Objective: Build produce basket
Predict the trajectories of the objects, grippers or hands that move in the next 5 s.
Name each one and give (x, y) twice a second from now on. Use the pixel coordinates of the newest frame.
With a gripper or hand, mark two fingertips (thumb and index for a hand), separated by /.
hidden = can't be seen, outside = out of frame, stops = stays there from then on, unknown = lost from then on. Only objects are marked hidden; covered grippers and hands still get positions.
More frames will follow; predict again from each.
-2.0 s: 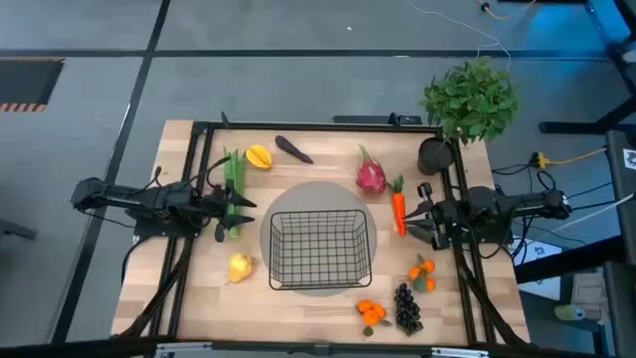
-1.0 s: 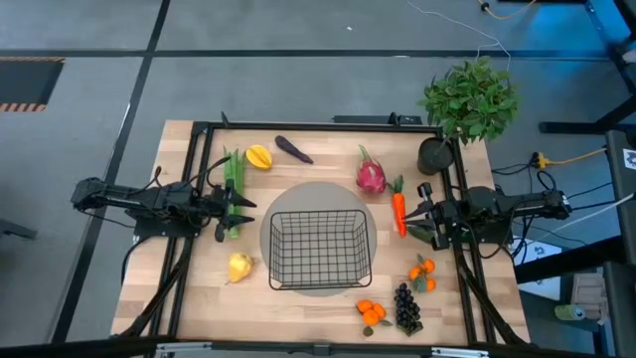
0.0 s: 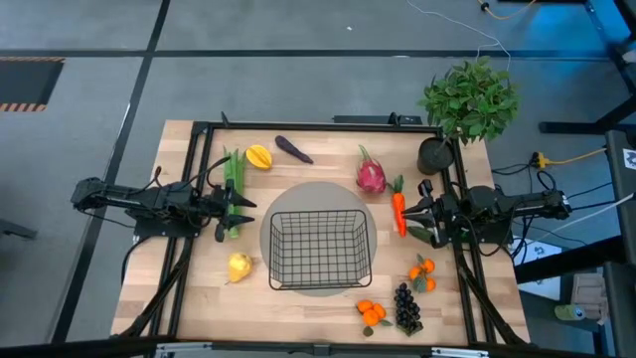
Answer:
orange carrot: (399, 207) (399, 207) (399, 207) (399, 207) (399, 207) (399, 207) (399, 207) (399, 204) (400, 200) (400, 196) (382, 197)
robot's left gripper: (257, 207)/(255, 219) (257, 207)/(255, 219) (257, 207)/(255, 219) (257, 206)/(255, 219) (253, 195)/(253, 209) (252, 189)/(254, 203) stops
robot's right gripper: (403, 216)/(403, 212) (402, 197)/(402, 194) (402, 192)/(403, 189) (402, 192)/(402, 189) (443, 191)/(442, 186) (409, 174)/(411, 172) (402, 194)/(405, 193) (397, 199)/(404, 198) (391, 213)/(403, 211) (392, 209)/(396, 207) (378, 180)/(381, 177)

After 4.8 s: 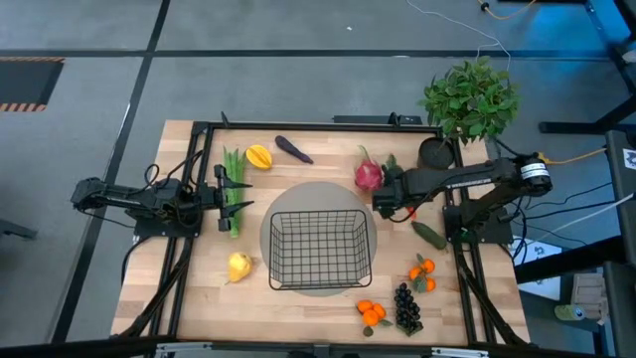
orange carrot: (401, 189) (353, 208) (323, 238) (318, 255) stops
dark green cucumber: (429, 235) (429, 235) (429, 235) (429, 235) (429, 235) (429, 235) (427, 233) (415, 223) (383, 176) (352, 210) (337, 234)
robot's right gripper: (398, 194)/(402, 192) (342, 214)/(342, 210) (329, 228)/(327, 213) (367, 197)/(372, 183) (413, 209)/(424, 200) (419, 241)/(430, 234) (418, 239)/(429, 232) (409, 220)/(411, 219) (373, 170)/(375, 169) (334, 224)/(334, 218) (336, 223)/(336, 207)

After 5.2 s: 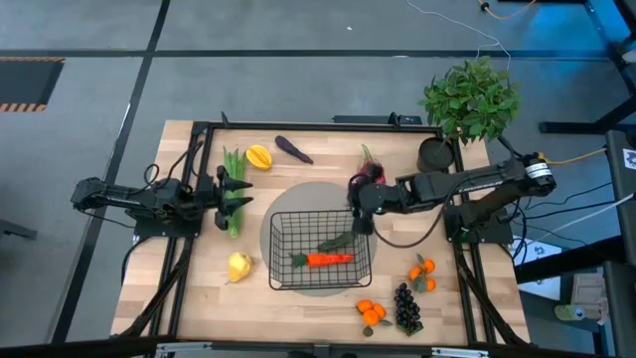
yellow starfruit: (258, 156) (258, 156) (258, 156) (258, 156) (258, 156) (255, 155) (259, 162) (284, 180) (297, 200) (294, 223) (291, 247)
robot's left gripper: (252, 185)/(253, 197) (246, 161)/(249, 171) (254, 141)/(264, 148) (258, 141)/(259, 153) (261, 149)/(259, 160) (256, 150)/(256, 153) (255, 148)/(255, 149) (279, 165)/(279, 165) (296, 195)/(295, 199) (299, 198)/(298, 206) (290, 146)/(291, 153)
robot's right gripper: (346, 201)/(349, 187) (385, 154)/(397, 145) (384, 162)/(396, 154) stops

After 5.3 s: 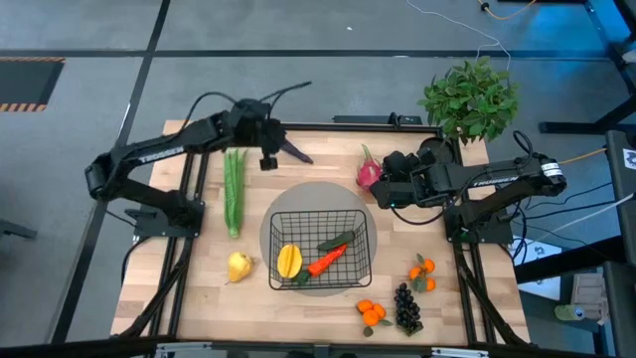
purple eggplant: (292, 149) (292, 149) (292, 149) (292, 149) (279, 158) (263, 173) stops
human hand: outside outside outside (255, 330)/(246, 321) (249, 333)/(240, 325) (240, 340)/(233, 333) outside outside outside outside outside
robot's left gripper: (288, 132)/(289, 139) (288, 138)/(288, 144) (292, 133)/(293, 143) (296, 128)/(299, 137) (289, 143)/(292, 152) (282, 144)/(284, 153) (270, 163)/(268, 172) (271, 174)/(268, 183) stops

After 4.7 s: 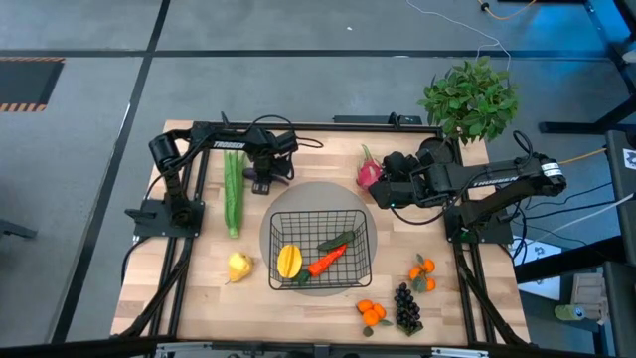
purple eggplant: (264, 176) (265, 176) (267, 170) (265, 160) (282, 178) (299, 196) (306, 209) (305, 227) (327, 251) stops
robot's left gripper: (269, 176)/(268, 181) (269, 175)/(270, 180) (271, 167)/(273, 172) (277, 154)/(279, 160) (299, 153)/(302, 160) (313, 197)/(313, 205) (312, 207)/(312, 216) stops

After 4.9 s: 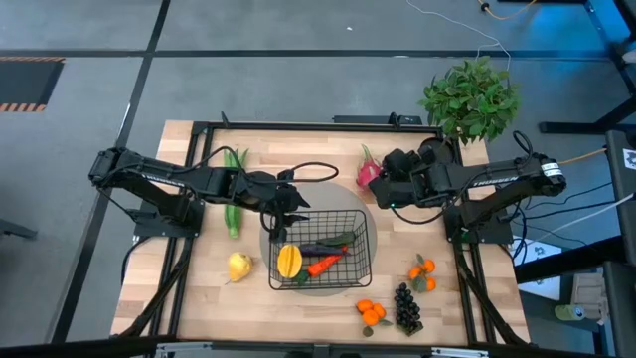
robot's left gripper: (311, 207)/(310, 217) (311, 207)/(310, 217) (294, 218)/(293, 228) (296, 218)/(294, 228) (298, 215)/(297, 225) (304, 213)/(302, 223) stops
robot's right gripper: (383, 161)/(395, 153) (381, 159)/(393, 151) (374, 163)/(387, 155) (371, 168)/(382, 160) (383, 188)/(394, 179) (392, 205)/(402, 195) (406, 250)/(418, 243) (409, 275)/(423, 271) (414, 277)/(428, 275) (418, 270)/(429, 269) (415, 270)/(425, 269)

